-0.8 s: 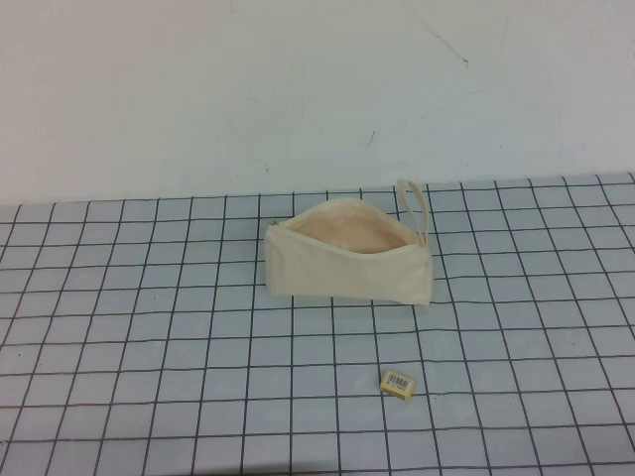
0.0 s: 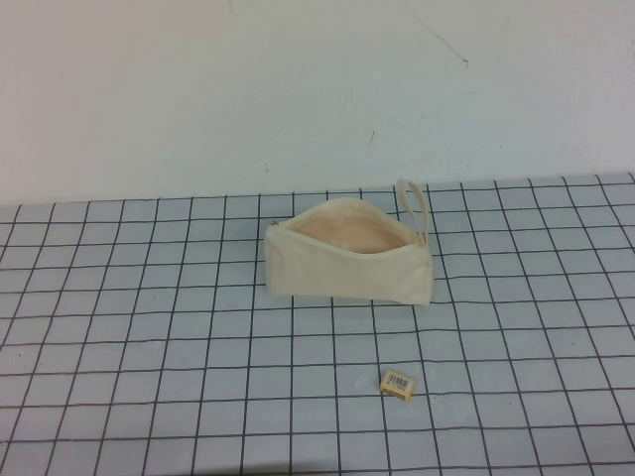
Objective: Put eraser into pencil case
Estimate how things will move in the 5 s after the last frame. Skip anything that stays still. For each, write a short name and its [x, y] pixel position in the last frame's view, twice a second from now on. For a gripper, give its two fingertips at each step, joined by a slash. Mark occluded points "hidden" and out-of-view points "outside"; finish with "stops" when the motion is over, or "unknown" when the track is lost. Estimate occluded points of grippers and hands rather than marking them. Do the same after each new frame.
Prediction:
small yellow eraser: [398, 385] [398, 385] [398, 385] [398, 385] [398, 385] [398, 385] [398, 385] [398, 385] [398, 385] [348, 229] hidden
robot's right gripper: outside outside outside outside outside [603, 332]/[605, 329] [417, 372]/[425, 331] [387, 399]/[396, 361] [387, 397]/[391, 380] [328, 239]/[332, 221] [320, 208]/[336, 178]

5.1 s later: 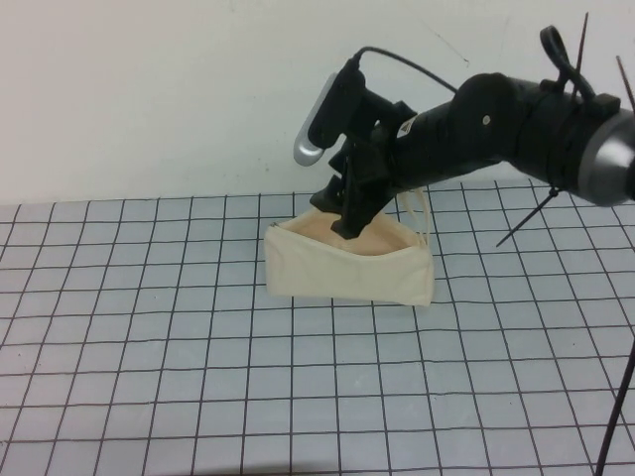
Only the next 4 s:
robot's right gripper: [322, 203]/[339, 171] [434, 106]/[435, 105] outside outside outside outside outside outside outside

